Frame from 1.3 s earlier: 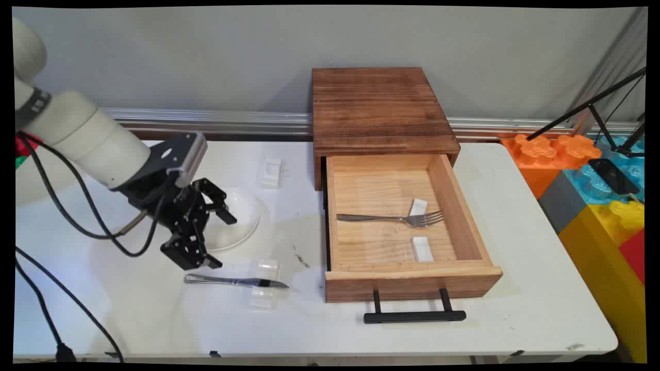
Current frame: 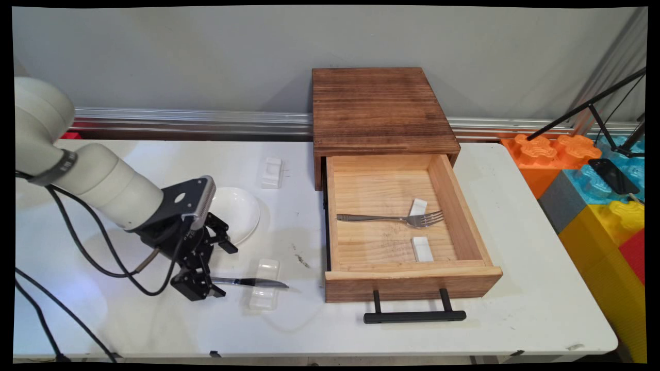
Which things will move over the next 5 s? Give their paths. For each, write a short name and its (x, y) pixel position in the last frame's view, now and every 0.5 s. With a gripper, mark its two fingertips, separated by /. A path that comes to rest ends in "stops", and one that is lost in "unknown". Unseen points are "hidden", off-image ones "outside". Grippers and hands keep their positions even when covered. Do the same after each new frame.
silver table knife: (236, 281) (236, 281) (236, 281) (237, 281) (238, 280) (234, 273) (232, 262) (235, 230) (239, 197) (281, 166) (335, 158)
black robot gripper: (224, 295)/(236, 250) (229, 299)/(240, 256) (230, 300)/(240, 258) (235, 292)/(241, 269) (239, 283)/(241, 277) (235, 276)/(237, 270) (231, 266)/(235, 259) (235, 234)/(238, 227) (238, 202)/(241, 195) (278, 172)/(282, 164) (330, 167)/(334, 159)

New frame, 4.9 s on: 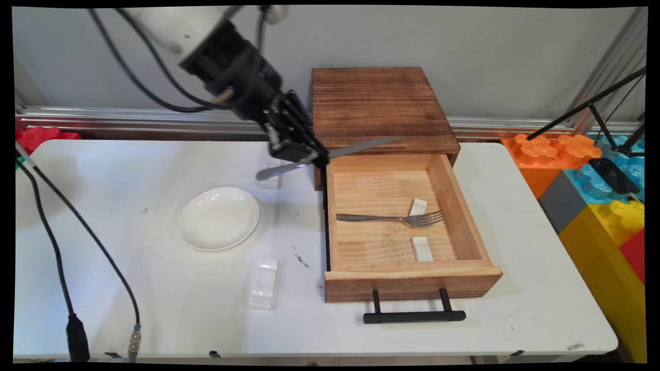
silver table knife: (329, 156) (375, 176) (405, 199) (422, 211) (421, 221) (414, 228) (406, 232) (400, 236) (397, 241) (397, 247) (398, 252)
black robot gripper: (323, 165)/(327, 157) (372, 183)/(377, 175) (406, 205)/(409, 198) (421, 219)/(423, 211) (419, 228)/(421, 221) (412, 233)/(414, 227) (404, 238)/(406, 232) (397, 242)/(398, 236) (394, 247)/(395, 241) (396, 252)/(396, 246) (398, 257)/(398, 250)

